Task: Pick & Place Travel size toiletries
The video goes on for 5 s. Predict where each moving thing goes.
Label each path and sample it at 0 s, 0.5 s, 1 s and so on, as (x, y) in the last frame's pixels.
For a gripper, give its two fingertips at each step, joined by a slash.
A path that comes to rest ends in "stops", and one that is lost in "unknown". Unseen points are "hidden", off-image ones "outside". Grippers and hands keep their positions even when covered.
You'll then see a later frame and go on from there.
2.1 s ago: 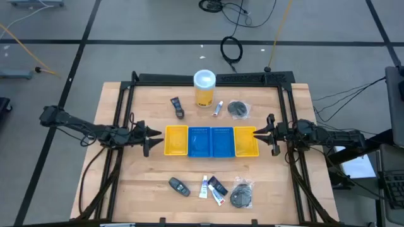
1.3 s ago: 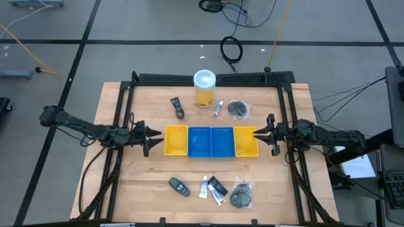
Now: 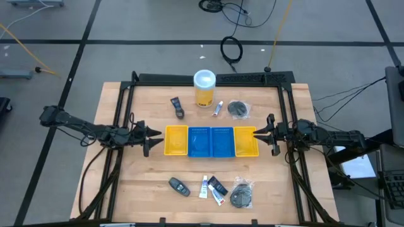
robot's left gripper: (163, 134)/(164, 140) (163, 134)/(164, 140) (163, 134)/(164, 140) (162, 131)/(164, 137) (163, 129)/(164, 135) (162, 125)/(163, 130) stops
robot's right gripper: (252, 138)/(252, 136) (252, 138)/(252, 136) (252, 138)/(252, 136) (252, 137)/(252, 135) (253, 124)/(253, 121) (251, 113)/(252, 112) (249, 111)/(254, 108) (248, 108)/(254, 106) (246, 109)/(251, 107) (244, 106)/(245, 106) (242, 104)/(242, 104)

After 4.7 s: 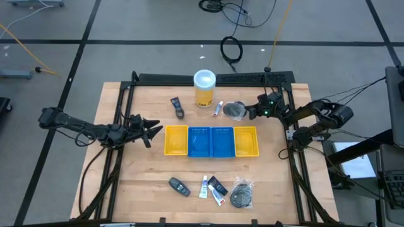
dark round pad in clear wrapper: (234, 110) (234, 108) (231, 111) (227, 114) (225, 127) (225, 137) (224, 139) (224, 139) (224, 139) (218, 139) (208, 139)
robot's left gripper: (161, 122)/(163, 127) (161, 122)/(163, 127) (161, 122)/(162, 127) (167, 125)/(167, 131) (196, 128)/(196, 137) (218, 130)/(216, 140) (221, 131)/(219, 140) (223, 135)/(221, 144) (224, 137)/(222, 144) (222, 139)/(222, 140) (204, 133)/(205, 133)
robot's right gripper: (244, 107)/(244, 107) (242, 101)/(242, 101) (239, 97)/(239, 97) (230, 105)/(230, 105) (227, 125)/(227, 125) (228, 135)/(228, 135) (228, 137)/(228, 137) (228, 136)/(228, 136) (227, 134)/(227, 134) (226, 132)/(226, 132) (227, 129)/(227, 125)

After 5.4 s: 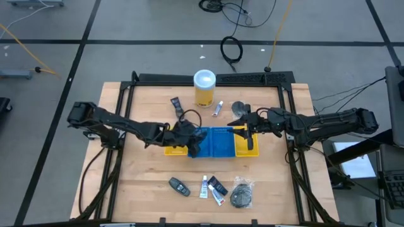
robot's left gripper: (201, 138)/(201, 138) (199, 138)/(200, 139) (199, 137)/(202, 139) (203, 134)/(205, 137) (207, 135)/(209, 139) stops
robot's right gripper: (227, 130)/(227, 125) (227, 130)/(227, 125) (227, 130)/(227, 125) (230, 123)/(231, 119) (237, 108)/(240, 105) (242, 106)/(247, 102) (241, 105)/(247, 101) (240, 105)/(247, 102) (241, 108)/(248, 104) (245, 107)/(245, 107) (244, 103)/(244, 103)

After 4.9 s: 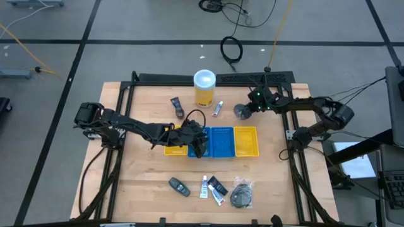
dark round pad in clear wrapper: (241, 112) (236, 107) (233, 112) (230, 119) (228, 124) (224, 127) (222, 127) (217, 132) (204, 141) (199, 142) (198, 142)
robot's left gripper: (207, 135)/(209, 138) (210, 133)/(212, 136) (213, 128)/(215, 132) (218, 125)/(219, 128) (218, 123)/(220, 127) (218, 123)/(220, 126) (219, 125)/(219, 125) (215, 132)/(215, 133) (202, 141)/(202, 142) (198, 139)/(198, 139) (198, 138)/(198, 139)
robot's right gripper: (245, 105)/(245, 105) (242, 99)/(242, 99) (237, 107)/(237, 107) (235, 113)/(235, 113) (233, 117)/(233, 117) (227, 120)/(227, 120) (227, 120)/(227, 120) (227, 122)/(229, 116) (231, 120)/(233, 114) stops

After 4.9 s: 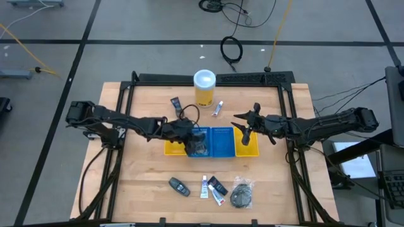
robot's left gripper: (198, 138)/(198, 138) (198, 138)/(198, 138) (199, 139)/(199, 139) (200, 139)/(200, 140) (200, 136)/(202, 141) (198, 125)/(202, 133) stops
robot's right gripper: (231, 122)/(234, 116) (231, 122)/(234, 116) (231, 122)/(234, 116) (231, 122)/(234, 116) (231, 122)/(234, 116) (231, 131)/(232, 125) (240, 174)/(238, 167) (248, 185)/(247, 179) (249, 187)/(248, 181) (249, 191)/(249, 185) (251, 193)/(250, 187)

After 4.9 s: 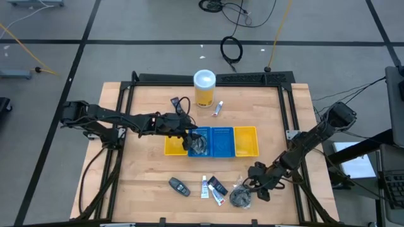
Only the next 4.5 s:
dark round pad in clear wrapper: (240, 195) (239, 196) (238, 197) (234, 172) (229, 152) (223, 142) (219, 133) (214, 124) (211, 123) (210, 123)
robot's left gripper: (199, 128)/(201, 136) (198, 128)/(201, 136) (198, 128)/(201, 136) (199, 128)/(202, 136) (205, 128)/(207, 137) (208, 128)/(208, 137) (208, 125)/(210, 136) (207, 118)/(211, 128) (209, 120)/(211, 126) (210, 124)/(210, 125)
robot's right gripper: (251, 193)/(250, 187) (250, 193)/(249, 189) (249, 190)/(248, 190) (242, 175)/(242, 175) (234, 153)/(234, 153) (231, 137)/(231, 137) (226, 118)/(226, 118) (219, 120)/(219, 120) (216, 122)/(216, 122) (216, 122)/(216, 122)

